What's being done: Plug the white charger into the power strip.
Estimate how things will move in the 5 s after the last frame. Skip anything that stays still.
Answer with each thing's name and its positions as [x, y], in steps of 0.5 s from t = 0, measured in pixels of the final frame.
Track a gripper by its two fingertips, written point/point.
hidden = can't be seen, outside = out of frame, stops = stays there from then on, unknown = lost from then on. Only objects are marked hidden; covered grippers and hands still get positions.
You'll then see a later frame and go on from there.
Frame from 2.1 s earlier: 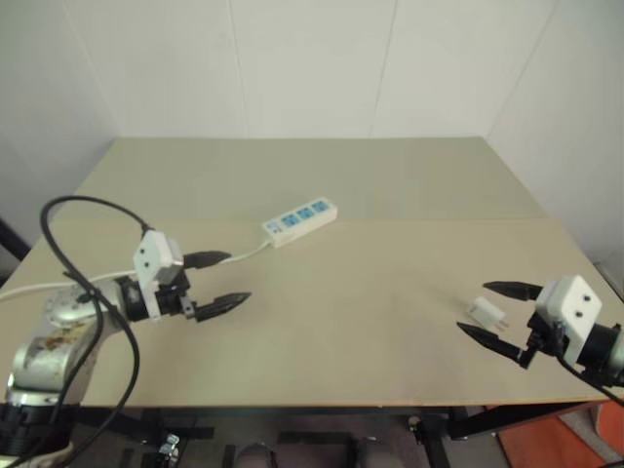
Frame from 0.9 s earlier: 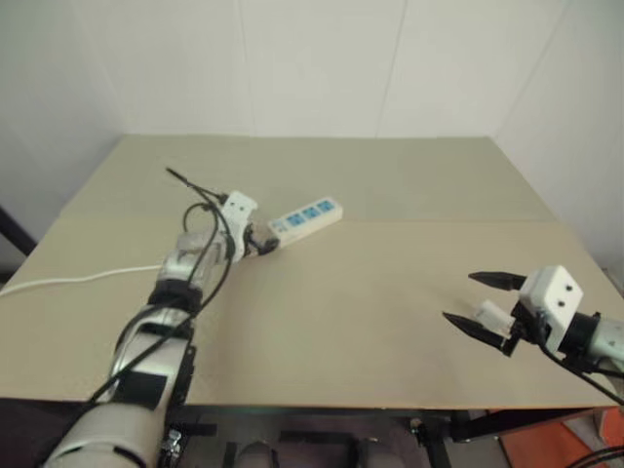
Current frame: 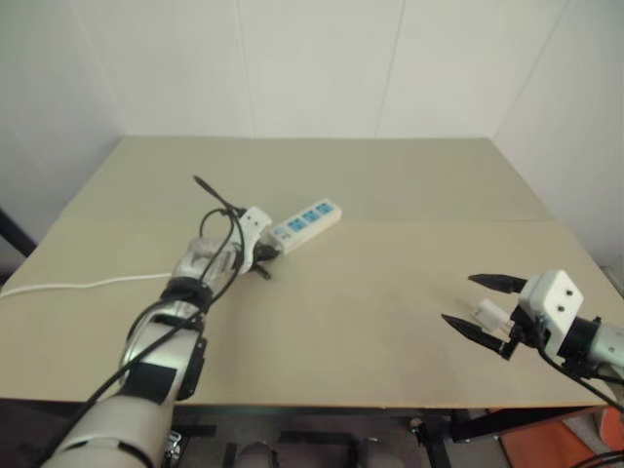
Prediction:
white power strip with blue sockets: [304, 226] [314, 270] [314, 284] [314, 287] [314, 289] [314, 289] [315, 290] [317, 294] [326, 304] [338, 315] [338, 315]
left gripper: [273, 250]/[279, 254] [272, 290]/[276, 294] [274, 287]/[281, 304] [278, 271]/[290, 302] [288, 267]/[300, 304] [296, 274]/[306, 309] [289, 278]/[299, 310] [290, 281]/[299, 312] [299, 287]/[305, 320] [312, 293]/[315, 329] [313, 294]/[315, 329]
right gripper: [468, 278]/[442, 314] [471, 283]/[444, 321] [470, 283]/[442, 320] [469, 283]/[442, 320] [469, 282]/[442, 319] [470, 280]/[443, 318] [470, 276]/[444, 315] [473, 266]/[447, 306] [485, 248]/[454, 280] [493, 257]/[466, 274] [489, 298]/[475, 308]

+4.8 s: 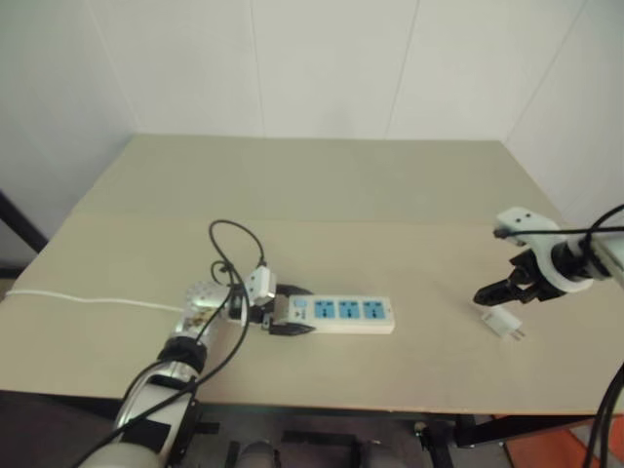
white charger: [500, 322] [500, 322] [500, 322] [495, 319] [407, 262] [338, 274] [320, 289] [313, 299] stops
left gripper: [314, 293]/[316, 329] [312, 294]/[314, 331] [311, 296]/[313, 331] [310, 296]/[312, 332] [311, 297]/[313, 332] [309, 297]/[311, 332] [308, 300]/[309, 336] stops
right gripper: [487, 291]/[474, 300] [490, 308]/[477, 321] [490, 311]/[472, 324] [483, 307]/[468, 317] [400, 246]/[387, 256] [332, 254]/[321, 269] [313, 271]/[305, 287] [302, 284]/[298, 300] stops

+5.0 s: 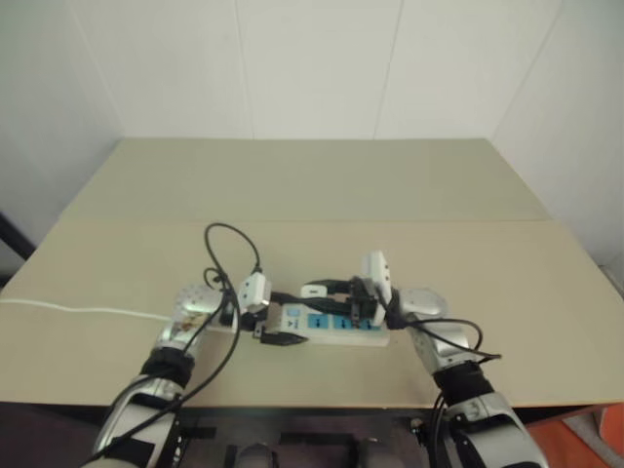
right gripper: [303, 284]/[297, 300] [304, 284]/[299, 301] [306, 285]/[301, 302] [307, 288]/[302, 303] [307, 288]/[302, 303] [308, 288]/[302, 304] [310, 289]/[304, 305] [312, 290]/[306, 307] [308, 291]/[302, 309] [310, 286]/[304, 317] [318, 282]/[311, 319]

